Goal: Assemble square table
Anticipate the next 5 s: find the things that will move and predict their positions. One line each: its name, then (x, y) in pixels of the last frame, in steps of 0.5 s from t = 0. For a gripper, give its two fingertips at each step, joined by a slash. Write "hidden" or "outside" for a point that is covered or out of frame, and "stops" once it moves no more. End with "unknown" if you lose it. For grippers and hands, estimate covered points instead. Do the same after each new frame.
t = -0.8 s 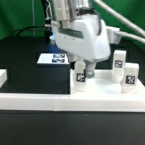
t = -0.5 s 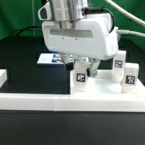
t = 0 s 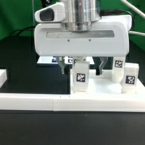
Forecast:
gripper: (68, 74)/(96, 75) (77, 74)/(88, 75) (82, 72)/(85, 76) (85, 72)/(83, 78) (77, 71)/(91, 78) (68, 73)/(94, 76) (70, 76)/(93, 77) (76, 75)/(86, 78) (80, 75)/(81, 79) (81, 75)/(80, 79) (73, 72)/(87, 78)

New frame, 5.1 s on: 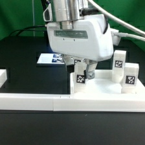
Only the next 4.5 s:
white table leg: (81, 78) (82, 78) (82, 78) (82, 78) (80, 78) (80, 78) (80, 78) (78, 74) (77, 69) (76, 66)
white square tabletop: (106, 87) (106, 87) (106, 87) (106, 87) (105, 87) (105, 86) (105, 85) (102, 82) (99, 79) (97, 76)
white table leg: (130, 78) (130, 78) (130, 78) (130, 78) (129, 79) (129, 78) (128, 78) (125, 74) (121, 70) (118, 67)
white table leg: (119, 66) (119, 66) (119, 66) (119, 66) (118, 66) (118, 65) (119, 63) (117, 61) (114, 59) (112, 58)
white table leg: (80, 65) (80, 65) (80, 65) (80, 65) hidden hidden (81, 60) (79, 59) (78, 58) (76, 57)
gripper: (72, 73)/(88, 78) (76, 72)/(105, 74) (76, 72)/(89, 74) (78, 71)/(86, 75) (79, 71)/(79, 75) (81, 71)/(77, 75) (83, 70)/(76, 74) (82, 70)/(75, 74) (88, 67)/(75, 76) (98, 58)/(88, 66)

